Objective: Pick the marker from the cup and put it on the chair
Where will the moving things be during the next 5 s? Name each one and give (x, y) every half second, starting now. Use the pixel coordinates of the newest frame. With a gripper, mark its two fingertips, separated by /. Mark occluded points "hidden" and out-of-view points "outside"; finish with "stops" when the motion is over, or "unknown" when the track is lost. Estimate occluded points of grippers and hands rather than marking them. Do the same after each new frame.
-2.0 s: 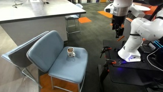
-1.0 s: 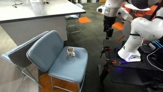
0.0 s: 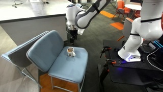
gripper: (76, 40)/(73, 45) (73, 43)/(70, 47) (72, 46)/(69, 50) (71, 47)/(68, 51) (69, 48)/(67, 51) (70, 51)/(68, 53) (71, 49)/(68, 52) (73, 48)/(70, 51) (72, 50)/(71, 51) stops

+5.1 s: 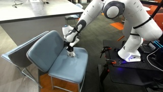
orange marker: (70, 51) (70, 51) (70, 51) (70, 51) (70, 51) (70, 51) (70, 51) (70, 50) (70, 47) (71, 58) (71, 64)
gripper: (72, 50)/(70, 52) (71, 52)/(70, 53) (71, 52)/(71, 52) (72, 51)/(70, 53) (72, 51)/(70, 53) (71, 50)/(70, 52) (70, 51)/(70, 51) (69, 48)/(68, 49) (71, 45)/(70, 46) (70, 55)/(70, 56) (68, 57)/(67, 61)

